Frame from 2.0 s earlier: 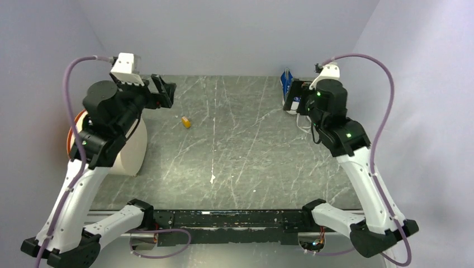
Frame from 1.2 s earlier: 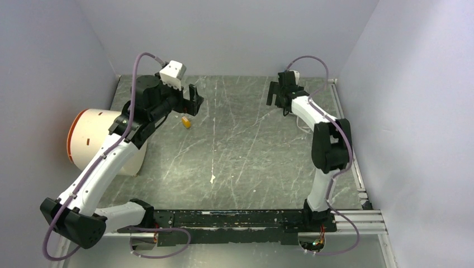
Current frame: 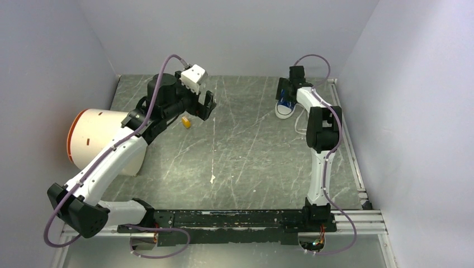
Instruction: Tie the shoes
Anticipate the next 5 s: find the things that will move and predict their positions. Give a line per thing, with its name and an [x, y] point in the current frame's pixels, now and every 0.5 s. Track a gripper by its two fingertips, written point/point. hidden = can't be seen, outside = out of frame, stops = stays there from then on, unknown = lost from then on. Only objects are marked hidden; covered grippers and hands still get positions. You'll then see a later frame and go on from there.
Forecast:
blue sneaker: [287, 98] [240, 138] [233, 154] [233, 161] [233, 168] [236, 169] stops
white shoelace: [298, 117] [246, 138] [240, 155] [238, 155] [236, 155] stops
robot's left gripper: [197, 91]/[216, 104] [203, 87]/[221, 95] [183, 120]/[203, 125] [192, 124]/[210, 124] [203, 122]/[221, 121] [219, 134]/[232, 134] [213, 151]/[225, 148] [216, 153]/[226, 151] [221, 155]/[227, 152] [224, 151]/[227, 149] [229, 142]/[229, 142]
robot's right gripper: [279, 99]/[295, 102] [232, 138]/[250, 135] [234, 161]/[254, 155] [230, 178]/[248, 176] [239, 144]/[256, 151] [245, 154]/[262, 156] [245, 155]/[262, 158] [241, 145]/[256, 148] [237, 133]/[251, 136] stops

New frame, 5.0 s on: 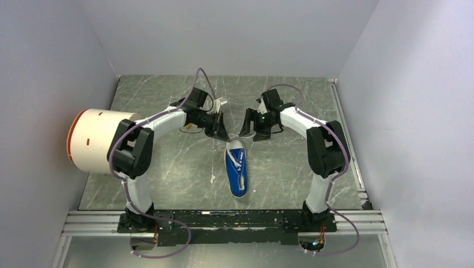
white shoelace: [236, 152] [236, 152] [236, 152] [236, 152] [240, 149] [248, 145] [249, 146] [247, 144] [245, 142] [242, 140] [241, 140]
robot's left gripper: [230, 141]/[230, 141] [239, 140]/[239, 140] [236, 145]/[236, 145] [235, 146]/[235, 146] [230, 144]/[236, 146] [226, 139]/[233, 141] [235, 144]/[241, 146] [236, 147]/[239, 148] [236, 148]/[236, 148] [238, 148]/[239, 149] [238, 144]/[241, 148]
robot's right gripper: [240, 136]/[253, 140] [245, 132]/[256, 138] [242, 134]/[248, 140] [241, 137]/[243, 139] [260, 133]/[260, 133] [283, 121]/[283, 121] [288, 122]/[288, 122] [282, 118]/[282, 118] [274, 113]/[274, 113] [257, 111]/[257, 111] [258, 110]/[258, 110]

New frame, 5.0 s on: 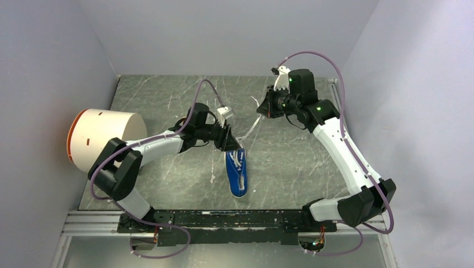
white shoelace: [241, 140] [241, 140] [239, 146] [236, 153] [236, 154] [236, 154] [237, 154] [240, 154] [241, 154] [237, 155] [237, 156]
robot's left gripper: [238, 144]/[241, 149] [241, 147]/[242, 149] [239, 151]/[239, 152] [237, 153]/[237, 154] [237, 153]/[237, 154] [235, 153]/[235, 154] [233, 151]/[233, 151] [234, 152]/[234, 152] [235, 149]/[235, 149] stops
robot's right gripper: [258, 110]/[258, 110] [258, 110]/[258, 110] [241, 103]/[241, 103] [212, 132]/[224, 133] [247, 139]/[260, 135] [246, 140]/[255, 133] [250, 138]/[250, 138] [272, 161]/[272, 161] [275, 159]/[275, 159] [261, 161]/[261, 161] [259, 161]/[264, 162]

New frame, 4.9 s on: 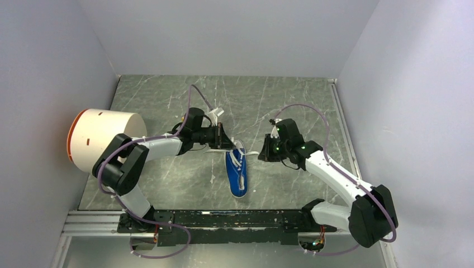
robot's left gripper: [235, 147]/[235, 147] [236, 146]/[236, 146] [236, 146]/[236, 146] [235, 146]/[236, 146] [234, 148]/[236, 149] [231, 154]/[234, 155] [229, 156]/[230, 156] [226, 157]/[227, 157] [227, 157]/[227, 157] [229, 152]/[229, 152] [229, 152]/[229, 152]
robot's right gripper: [258, 157]/[260, 157] [253, 156]/[264, 153] [252, 159]/[259, 156] [255, 157]/[255, 157] [243, 149]/[243, 149] [237, 148]/[237, 148] [232, 150]/[232, 150] [229, 146]/[229, 146] [230, 156]/[230, 156] [232, 158]/[232, 158] [232, 161]/[232, 161]

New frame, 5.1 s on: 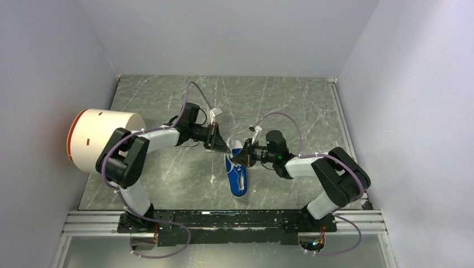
robot's right gripper: [231, 160]/[231, 160] [232, 158]/[235, 155] [233, 156]/[238, 153] [235, 156]/[235, 156] [233, 154]/[233, 154] [233, 155]/[233, 155] [234, 155]/[234, 155] [231, 157]/[231, 157] [234, 153]/[242, 146] [224, 175]/[221, 163] [227, 171]/[223, 160]

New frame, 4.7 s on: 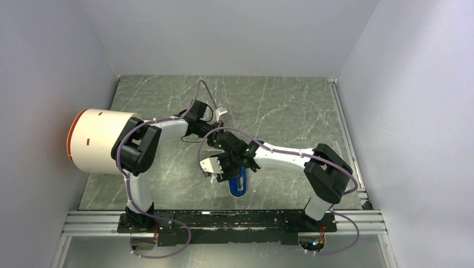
robot's left gripper: [232, 151]/[232, 151] [232, 151]/[232, 151] [230, 152]/[232, 151] [208, 140]/[219, 144] [214, 141]/[221, 155] [221, 144]/[221, 145] [208, 145]/[208, 145] [193, 159]/[193, 159] [210, 149]/[210, 149] [208, 137]/[208, 137] [183, 171]/[183, 171]
robot's right gripper: [225, 176]/[221, 164] [229, 171]/[225, 161] [227, 170]/[227, 170] [229, 172]/[229, 172] [232, 159]/[232, 159] [236, 157]/[236, 157] [254, 153]/[254, 153] [275, 152]/[275, 152] [252, 164]/[252, 164] [255, 146]/[255, 146] [300, 156]/[300, 156]

